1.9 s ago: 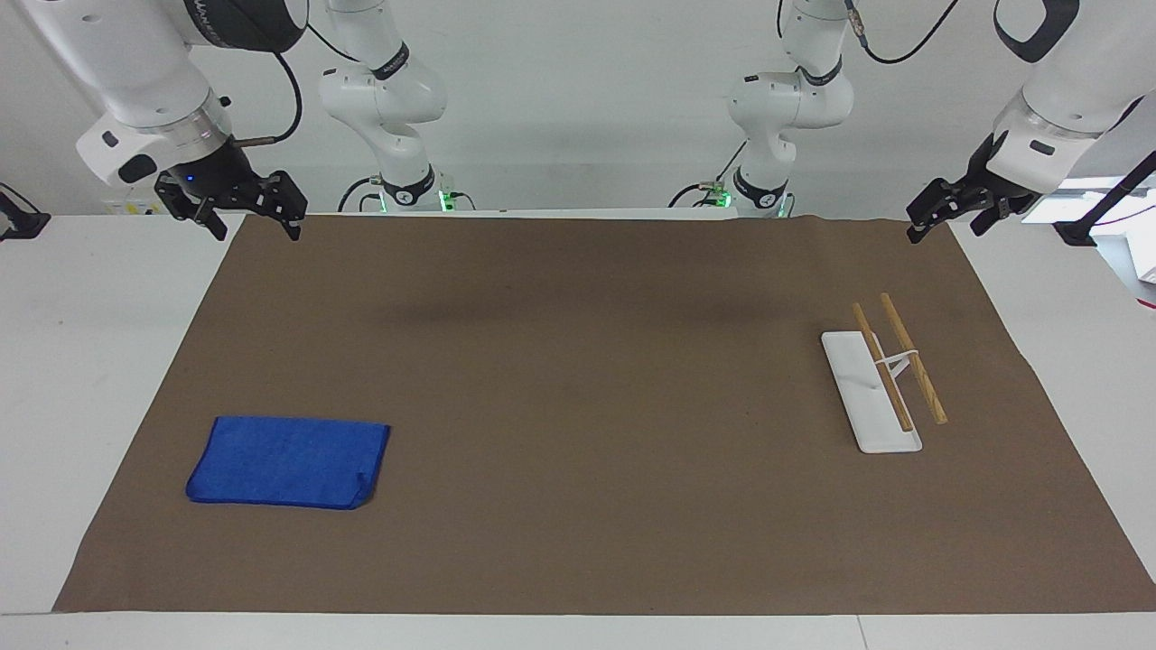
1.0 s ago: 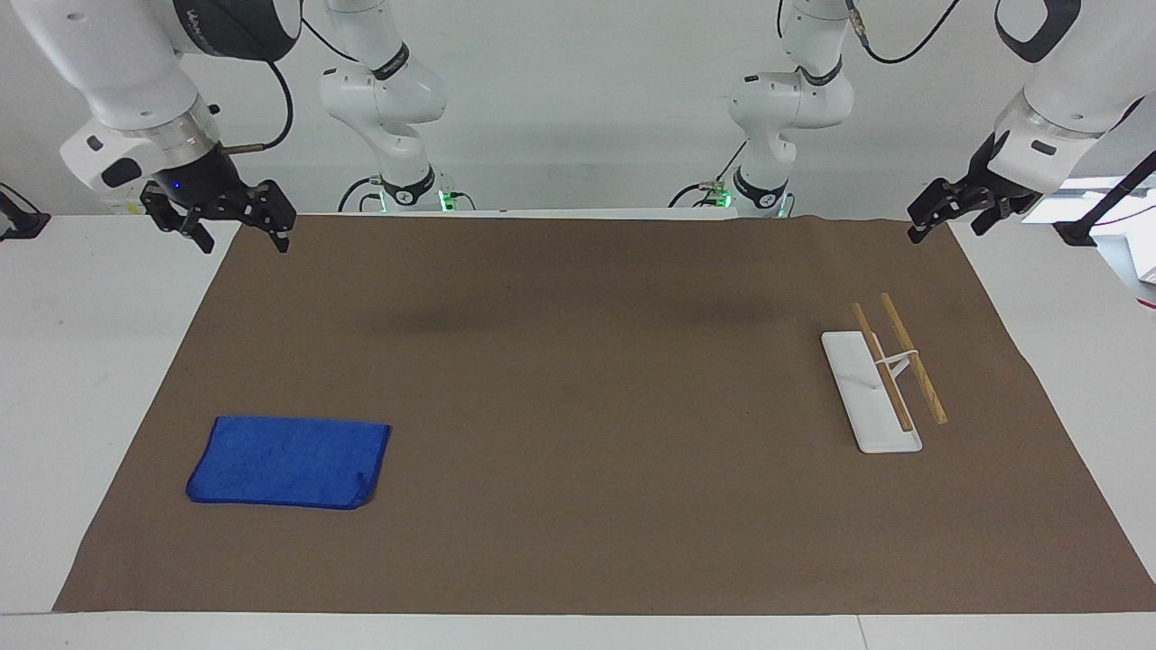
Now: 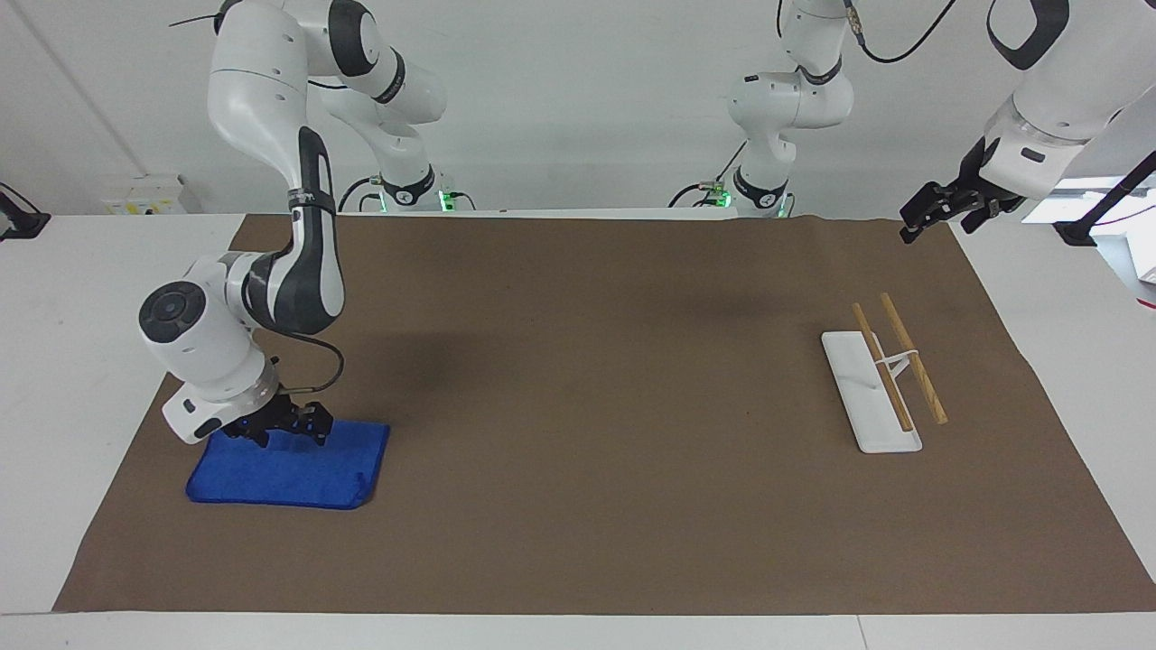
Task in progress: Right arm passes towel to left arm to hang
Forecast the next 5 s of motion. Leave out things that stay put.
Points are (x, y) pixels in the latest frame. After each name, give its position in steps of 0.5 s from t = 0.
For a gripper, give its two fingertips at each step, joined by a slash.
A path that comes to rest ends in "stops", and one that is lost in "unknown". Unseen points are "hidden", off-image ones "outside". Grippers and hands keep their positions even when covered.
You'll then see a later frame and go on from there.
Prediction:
blue towel: (289, 462) (289, 462) (289, 461) (296, 458) (358, 443) (500, 382) (621, 343) (650, 332) (654, 332) stops
robot's left gripper: (909, 238)/(966, 228) (909, 236)/(966, 227) (909, 237)/(966, 227) (909, 237)/(966, 227) (914, 242)/(966, 226) (855, 273)/(892, 244) (745, 289)/(759, 250) (717, 329)/(718, 287) (703, 331)/(704, 301) (698, 324)/(698, 306) (703, 315)/(703, 315)
robot's right gripper: (267, 442)/(320, 440) (273, 442)/(322, 439) (280, 438)/(320, 436) (299, 435)/(305, 434) (349, 410)/(352, 409) (504, 343)/(506, 344) (630, 308)/(631, 309) (646, 299)/(648, 301) (653, 298)/(655, 300) stops

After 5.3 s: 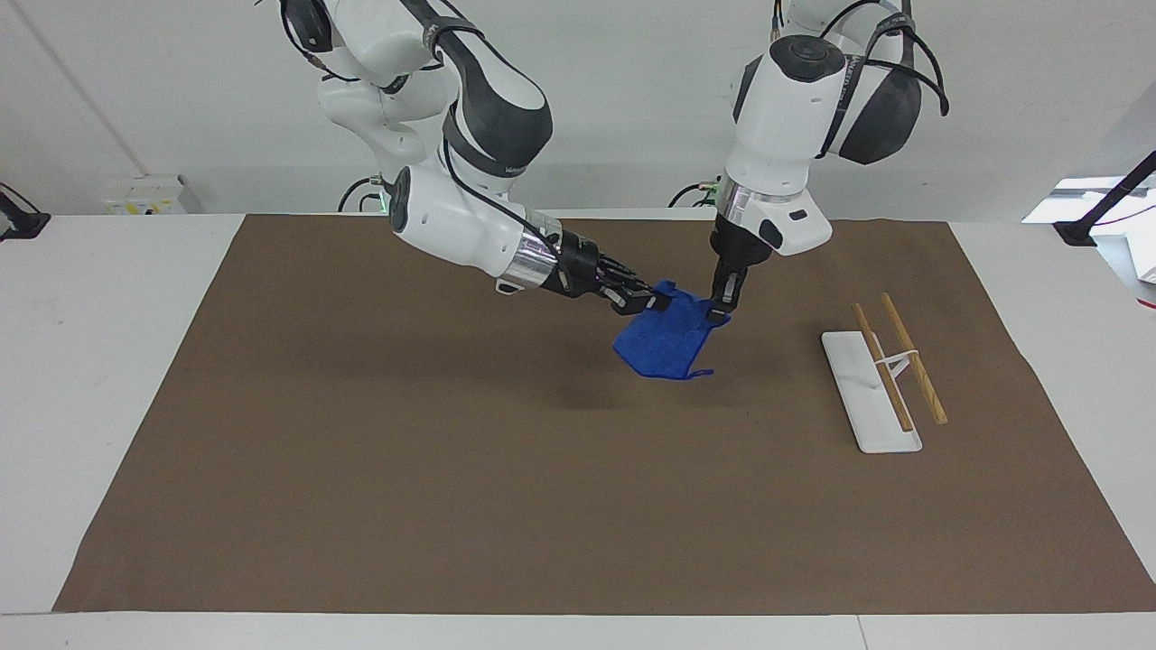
blue towel: (668, 336) (717, 359) (737, 354) (818, 372) (872, 371) (897, 353) (919, 343) (929, 356) (931, 363) (918, 365) (892, 370)
robot's left gripper: (715, 321)/(715, 320) (738, 320)/(739, 320) (778, 324)/(779, 323) (861, 336)/(861, 335) (933, 333)/(934, 332) (969, 298)/(969, 297) (1012, 293)/(1012, 292) (1024, 329)/(1024, 328) (1013, 341)/(1013, 341) (1014, 344)/(1013, 337) (1002, 353)/(1004, 317)
robot's right gripper: (662, 301)/(665, 304) (575, 339)/(611, 345) (345, 340)/(404, 341) (245, 252)/(316, 262) (217, 224)/(289, 233) (190, 214)/(261, 222) (203, 205)/(273, 212) stops

